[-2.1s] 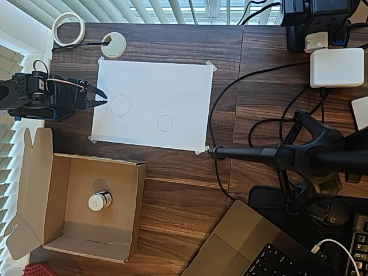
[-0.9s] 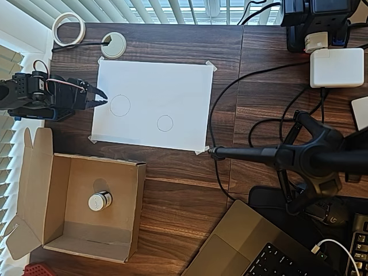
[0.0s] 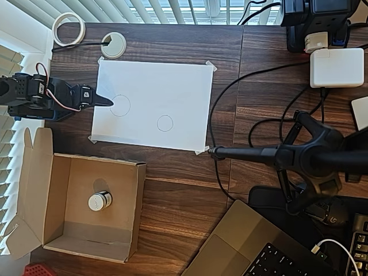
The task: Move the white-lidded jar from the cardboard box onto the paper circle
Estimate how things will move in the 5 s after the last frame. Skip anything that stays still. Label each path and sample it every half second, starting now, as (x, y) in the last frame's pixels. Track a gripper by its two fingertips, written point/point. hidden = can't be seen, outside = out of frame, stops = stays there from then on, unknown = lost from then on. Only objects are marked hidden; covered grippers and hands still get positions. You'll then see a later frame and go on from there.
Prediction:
gripper: (113, 105)/(113, 105) (109, 107)/(115, 103) (107, 161)/(120, 157) (87, 221)/(106, 213) (99, 230)/(118, 217) (103, 223)/(121, 210) (105, 214)/(121, 200) (104, 213)/(117, 200) (104, 212)/(116, 200) (101, 218)/(111, 207) (98, 217)/(109, 205)

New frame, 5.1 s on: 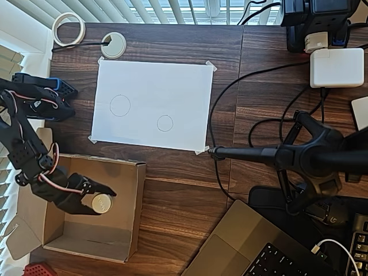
white-lidded jar: (102, 203) (135, 150) (148, 134) (157, 127) (163, 121) stops
gripper: (103, 214)/(114, 201) (141, 162)/(147, 146) (158, 124)/(161, 109) (169, 128)/(170, 114) (169, 131)/(171, 116) (167, 130)/(169, 116) (167, 130)/(169, 115) (168, 130)/(169, 116) (168, 131)/(170, 116) (169, 132)/(173, 107) (145, 119)/(151, 90)

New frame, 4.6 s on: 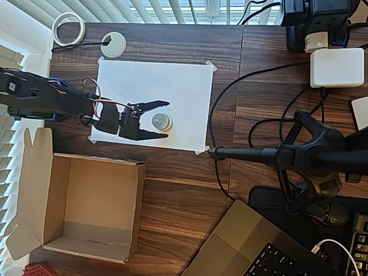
gripper: (167, 135)/(173, 108) (139, 112)/(141, 85) (126, 102)/(128, 90) (114, 102)/(114, 102) (109, 103)/(109, 103) stops

